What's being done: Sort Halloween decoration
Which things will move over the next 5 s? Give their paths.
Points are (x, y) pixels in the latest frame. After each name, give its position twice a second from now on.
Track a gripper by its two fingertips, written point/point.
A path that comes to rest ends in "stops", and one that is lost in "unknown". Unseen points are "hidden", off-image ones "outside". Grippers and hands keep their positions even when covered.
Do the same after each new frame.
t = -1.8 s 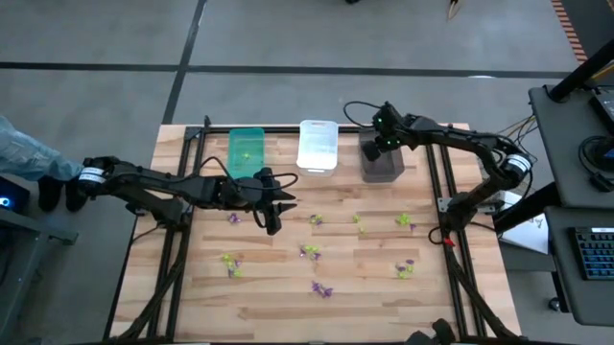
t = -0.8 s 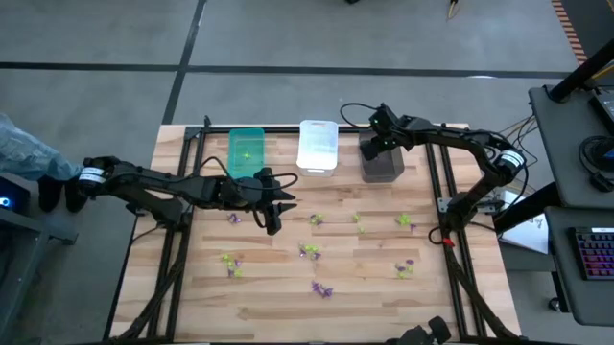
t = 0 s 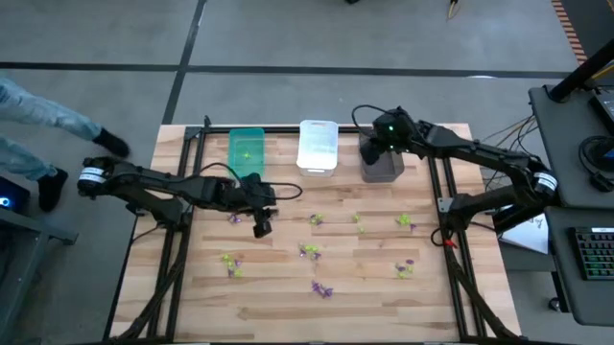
robot's left gripper: (274, 205)/(275, 211) (258, 211)/(259, 216) (260, 209)/(261, 218) (262, 207)/(263, 216) (265, 206)/(265, 215) (266, 209)/(266, 213) (262, 209)/(262, 210) (270, 197)/(270, 197) (261, 196)/(261, 196) (251, 194)/(252, 195) (247, 184)/(255, 188)
robot's right gripper: (366, 141)/(370, 138) (357, 159)/(360, 155) (358, 162)/(361, 159) (358, 162)/(361, 159) (358, 163)/(360, 160) (359, 165)/(361, 162) (360, 167)/(363, 164) (353, 162)/(356, 158) (350, 158)/(353, 155) (350, 159)/(352, 156) (348, 163)/(351, 160)

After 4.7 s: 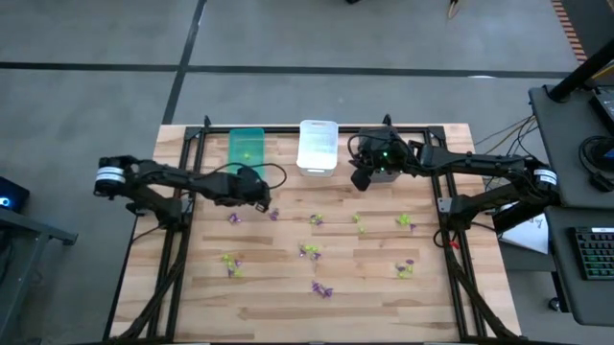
robot's left gripper: (248, 189)/(253, 191) (249, 183)/(257, 187) (251, 183)/(259, 187) (251, 183)/(257, 185) (253, 185)/(256, 186) (257, 196)/(258, 197) (259, 202)/(260, 203) (256, 200)/(259, 205) (256, 200)/(259, 205) stops

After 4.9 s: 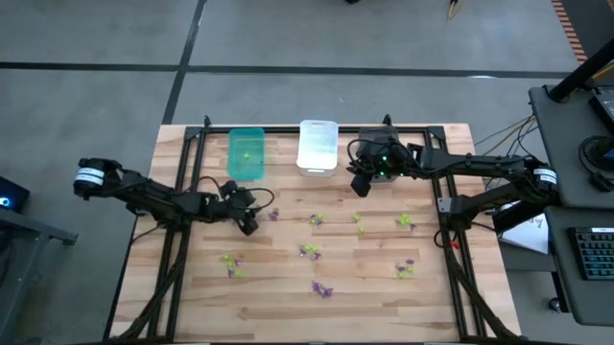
robot's left gripper: (256, 201)/(261, 209) (258, 203)/(261, 209) (260, 205)/(261, 205) (271, 163)/(271, 164) (256, 125)/(256, 125) (263, 137)/(263, 137) (294, 127)/(294, 127) (309, 136)/(309, 136) (317, 140)/(317, 141) (313, 136)/(316, 140) (317, 147)/(319, 151)
robot's right gripper: (347, 169)/(349, 165) (348, 170)/(350, 166) (347, 170)/(349, 166) (341, 156)/(342, 151) (359, 121)/(361, 117) (362, 116)/(365, 114) (347, 137)/(349, 133) (341, 159)/(342, 155) stops

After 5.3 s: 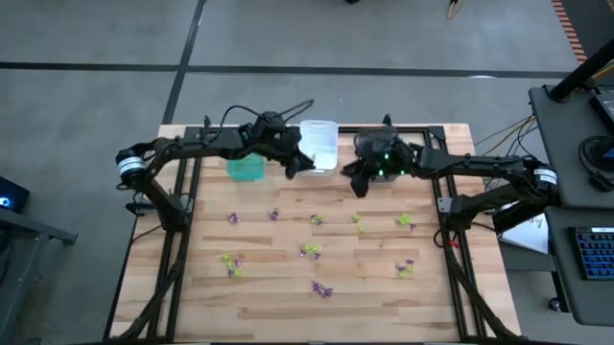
robot's left gripper: (312, 166)/(313, 171) (277, 218)/(278, 226) (278, 227)/(279, 236) (286, 219)/(286, 228) (290, 198)/(292, 207) (291, 198)/(293, 207) (292, 198)/(294, 207) (292, 199)/(294, 208) (303, 206)/(304, 215) (327, 208)/(327, 214) (346, 211)/(346, 213)
robot's right gripper: (340, 177)/(341, 173) (340, 229)/(341, 225) (356, 225)/(359, 222) (357, 217)/(361, 213) (355, 216)/(361, 210) (354, 219)/(359, 213) (351, 221)/(356, 216) (351, 218)/(353, 215) (353, 215)/(353, 215) (359, 210)/(360, 210) (361, 215)/(361, 215)

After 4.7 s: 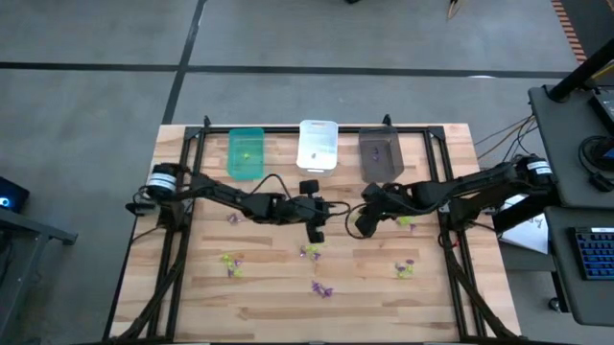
robot's left gripper: (335, 207)/(336, 212) (349, 213)/(349, 215) (350, 211)/(350, 213) (350, 214)/(350, 216) (349, 214)/(349, 216) (349, 214)/(349, 216) (346, 212)/(347, 214) (334, 192)/(334, 195) (300, 178)/(301, 180) (275, 162)/(276, 164) (260, 151)/(262, 153)
robot's right gripper: (359, 212)/(359, 212) (362, 217)/(362, 216) (356, 218)/(357, 217) (354, 222)/(361, 218) (352, 221)/(359, 216) (353, 217)/(355, 215) (353, 214)/(353, 214) (354, 195)/(354, 195) (342, 180)/(342, 180) (314, 161)/(314, 161) (282, 146)/(282, 146)

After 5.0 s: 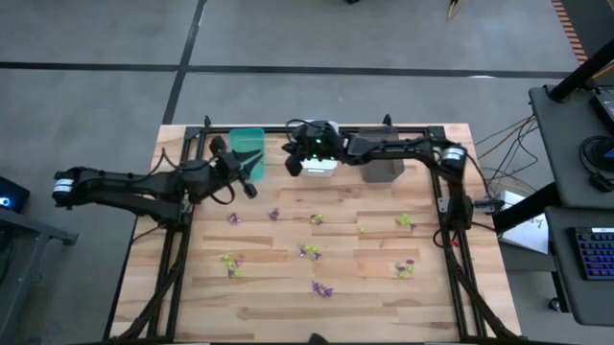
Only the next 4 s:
robot's left gripper: (260, 151)/(262, 153) (246, 145)/(247, 147) (246, 146)/(248, 148) (247, 147)/(249, 149) (248, 147)/(249, 149) (249, 149)/(250, 151) (259, 166)/(260, 168) (269, 189)/(270, 191) (261, 208)/(261, 210)
robot's right gripper: (282, 146)/(282, 146) (260, 149)/(260, 148) (251, 155)/(251, 154) (251, 158)/(251, 158) (250, 160)/(250, 159) (251, 163)/(253, 157) (286, 189)/(287, 184) (325, 213)/(324, 209) (347, 220)/(347, 217)

